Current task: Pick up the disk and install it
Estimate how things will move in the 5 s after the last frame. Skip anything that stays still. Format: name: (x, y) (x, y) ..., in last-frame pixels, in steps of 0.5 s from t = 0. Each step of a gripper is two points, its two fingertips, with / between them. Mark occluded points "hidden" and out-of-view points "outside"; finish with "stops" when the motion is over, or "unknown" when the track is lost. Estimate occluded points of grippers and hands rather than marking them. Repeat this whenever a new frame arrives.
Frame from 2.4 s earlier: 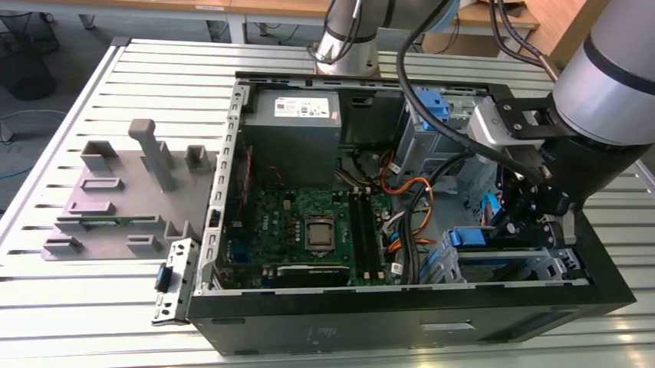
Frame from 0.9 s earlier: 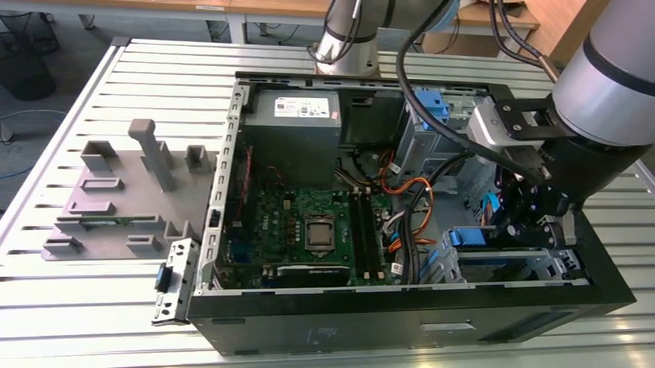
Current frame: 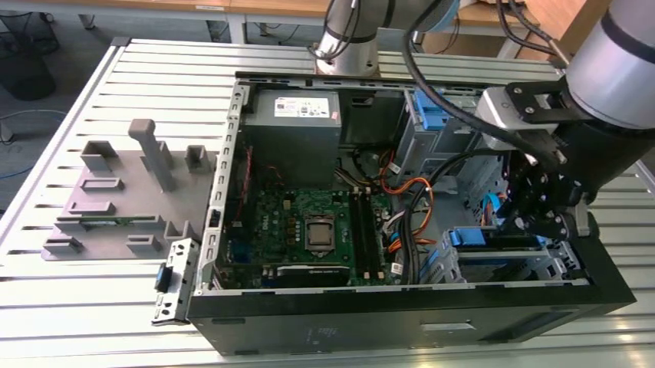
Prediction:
gripper: (509, 217)/(513, 228) (513, 211)/(518, 222) (512, 211)/(517, 222) (506, 211)/(510, 222) (508, 211)/(513, 222) (518, 211)/(523, 222) (525, 210)/(530, 221) (528, 208)/(533, 219) stops

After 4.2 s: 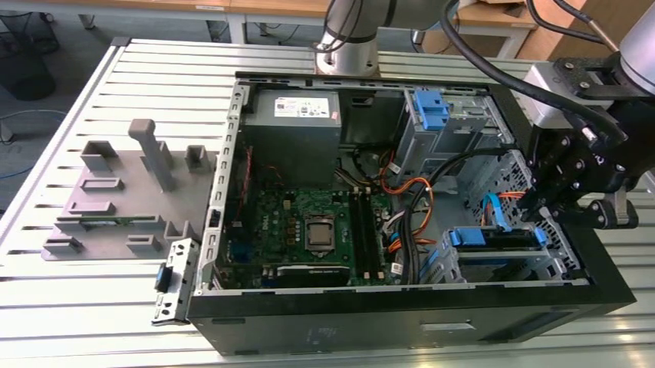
gripper: (529, 206)/(535, 217) (530, 206)/(535, 217) (531, 205)/(536, 216) (532, 204)/(537, 215) (532, 203)/(537, 214) (529, 200)/(535, 211) (526, 195)/(531, 206) (523, 192)/(528, 202) (522, 190)/(528, 200) (525, 190)/(530, 200) (528, 191)/(533, 201)

